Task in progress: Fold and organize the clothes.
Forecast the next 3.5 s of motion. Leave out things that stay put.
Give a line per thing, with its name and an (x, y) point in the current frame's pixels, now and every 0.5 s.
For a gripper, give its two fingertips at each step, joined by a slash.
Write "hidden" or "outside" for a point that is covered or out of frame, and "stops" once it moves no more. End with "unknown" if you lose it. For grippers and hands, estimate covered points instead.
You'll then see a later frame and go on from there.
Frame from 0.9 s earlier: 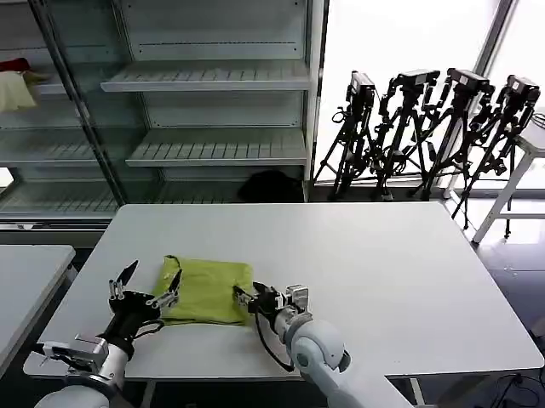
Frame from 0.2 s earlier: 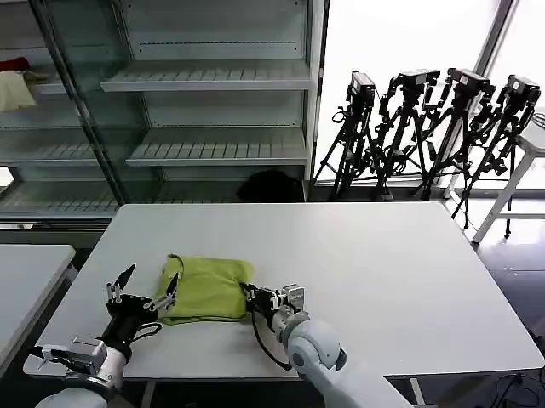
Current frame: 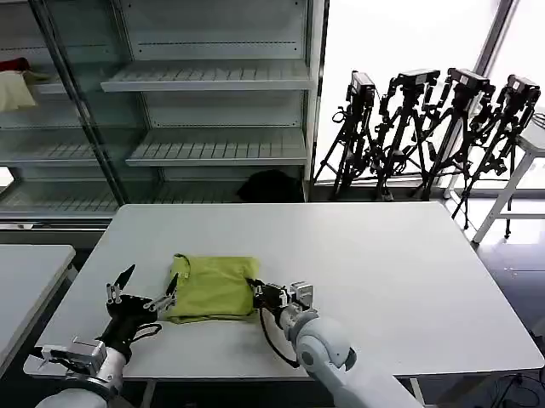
folded green garment: (211, 289) (254, 276) (259, 278) stops
robot's left gripper: (139, 265)/(176, 271) (142, 267)/(179, 274) (149, 271)/(185, 278) (165, 282)/(202, 288) (159, 289)/(198, 294) (155, 292)/(195, 296) stops
robot's right gripper: (246, 277)/(246, 277) (275, 264)/(301, 258) (305, 261)/(332, 252) (377, 260)/(413, 257) (414, 287)/(458, 288) (417, 299)/(463, 299) (415, 302)/(461, 301) (412, 303)/(458, 301)

